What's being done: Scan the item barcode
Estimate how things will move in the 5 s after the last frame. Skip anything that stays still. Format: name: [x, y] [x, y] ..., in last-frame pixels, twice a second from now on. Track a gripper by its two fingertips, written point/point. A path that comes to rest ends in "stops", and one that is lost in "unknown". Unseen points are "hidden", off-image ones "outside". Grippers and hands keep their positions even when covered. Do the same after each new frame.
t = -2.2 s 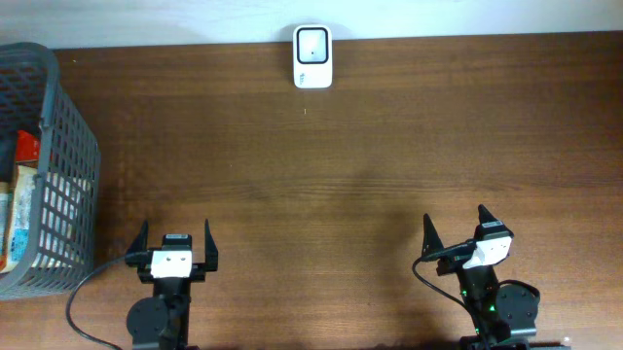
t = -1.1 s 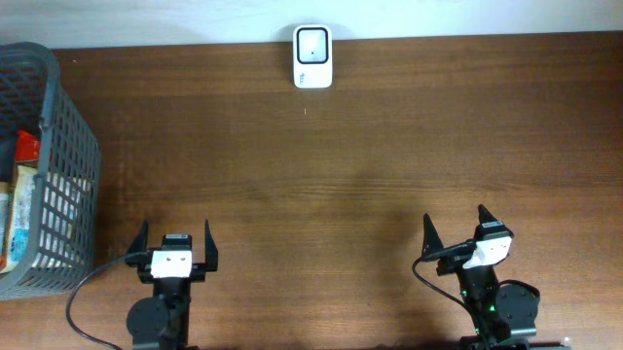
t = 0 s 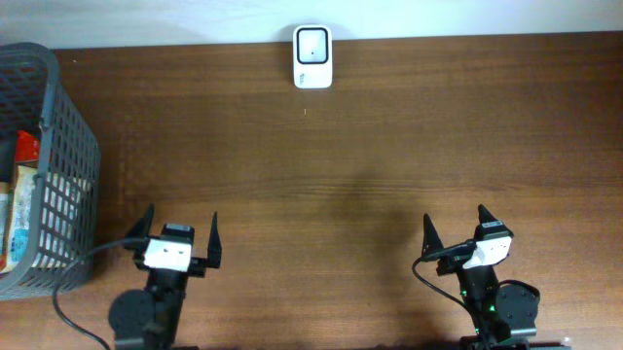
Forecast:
pale yellow snack bag: [31, 218] [31, 218] [31, 218] [31, 218] [31, 218] [59, 205] [128, 174] [196, 143] [259, 157] [303, 183] [323, 183]
robot's left gripper: [156, 206]/[213, 215] [142, 133]/[203, 148] outside/[63, 114] outside [0, 229]/[35, 205] [28, 218]/[50, 203] outside [130, 83]/[130, 83] [259, 164]/[259, 164] [331, 170]/[331, 170] [270, 177]/[309, 163]

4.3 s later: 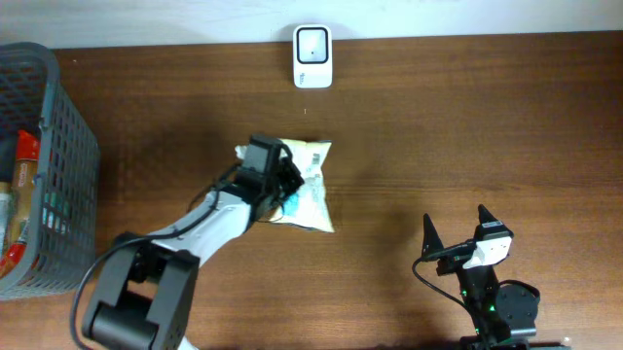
pale yellow snack bag: [295, 184] [315, 183] [336, 182] [344, 182] [344, 182] [344, 182] [344, 182] [348, 180] [353, 179] stops
small teal tissue pack: [55, 211] [55, 211] [55, 211] [55, 211] [55, 218] [4, 163] [247, 116] [270, 140] [292, 164] [311, 184] [311, 184]
robot's left gripper: [297, 172]/[297, 172] [327, 177]/[357, 159] [93, 79]/[154, 66] outside/[9, 181] [40, 220]/[59, 208] outside [244, 118]/[246, 118] [313, 188]/[343, 184] [112, 85]/[170, 66] outside/[20, 181] [12, 213]/[54, 196]

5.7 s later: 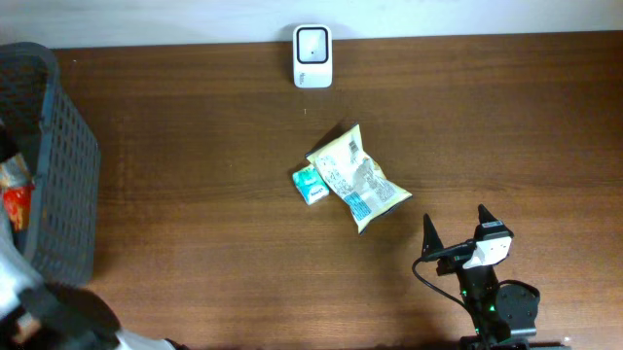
small teal tissue pack: [311, 184] [311, 184] [311, 184] [311, 184] [316, 187] [324, 189] stops
spaghetti pack with orange ends: [8, 165] [143, 94] [154, 68] [207, 154] [280, 197] [288, 197] stops
white tube with tan cap: hidden [92, 243] [94, 245] [89, 245] [89, 245] [89, 245] [89, 245] [49, 254] [10, 263] [2, 264] hidden
grey plastic basket: [41, 171] [76, 187] [78, 190] [78, 190] [78, 190] [78, 190] [78, 190] [59, 197] [41, 204] stops
robot's left gripper: outside/[3, 144] [146, 91]/[156, 92] [160, 62]/[172, 63] [205, 144]/[213, 143] [280, 191]/[291, 189] [218, 178]/[267, 171] [189, 149]/[245, 146] [119, 194]/[175, 180] [49, 199]/[106, 178] outside/[20, 98] outside

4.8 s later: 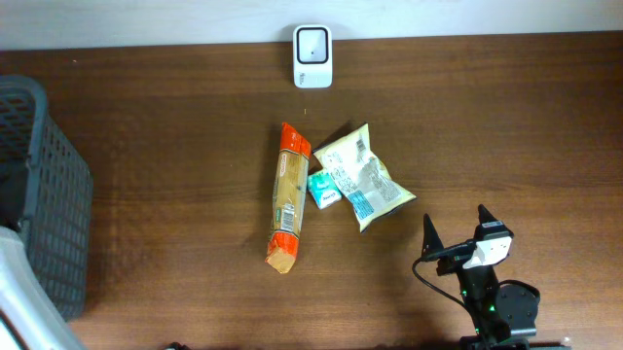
white tube with tan cap: hidden [2, 264] hidden hidden hidden hidden [229, 152] [258, 189] stops
grey plastic basket: [37, 205] [37, 205] [37, 205] [37, 205] [37, 205] [37, 205] [37, 205] [37, 205] [37, 205] [30, 206] [14, 207]
robot's left gripper: outside outside outside/[19, 237] outside/[5, 262] outside outside [237, 149]/[238, 149] [236, 180]/[277, 174] [106, 134]/[161, 127] [40, 142]/[100, 141] [84, 126]/[139, 133]

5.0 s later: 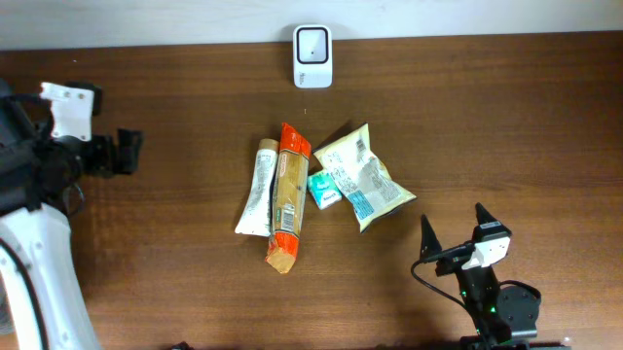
pale yellow snack bag: [363, 177] [363, 177] [363, 177] [364, 174] [373, 161] [363, 158] [381, 166] [386, 145] hidden [341, 10] [336, 13]
small teal tissue pack: [324, 189] [324, 189] [324, 189] [324, 191] [324, 201] [323, 204] stops
robot's left gripper: [84, 126]/[139, 133] [77, 142]/[137, 133] stops
robot's right gripper: [425, 215]/[475, 204] [420, 194]/[469, 179] [363, 180]/[380, 179] [349, 213]/[367, 214] [404, 163]/[440, 171] [367, 158]/[395, 157] [396, 166]/[396, 166] [408, 143]/[408, 143] [373, 35]/[374, 35] [348, 8]/[348, 8] [325, 6]/[325, 6]

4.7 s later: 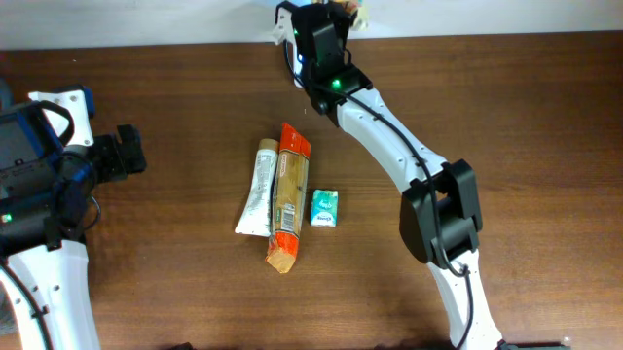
pale yellow snack bag: [341, 10] [334, 14] [327, 19] [339, 16] [386, 57] [469, 141] [476, 161] [479, 170] stops
small teal tissue pack: [324, 208] [324, 208] [324, 208] [324, 208] [324, 208] [324, 208] [324, 208] [324, 208] [324, 208] [326, 210] [340, 180]
robot's right gripper: [333, 6]/[333, 5] [323, 8]/[323, 8] [322, 18]/[322, 18] [330, 11]/[330, 11] [387, 45]/[387, 44] [485, 141]/[486, 141] [485, 143]/[528, 159] [340, 177]/[358, 177] [326, 200]/[343, 198] [326, 211]/[330, 211] [356, 178]/[356, 178]

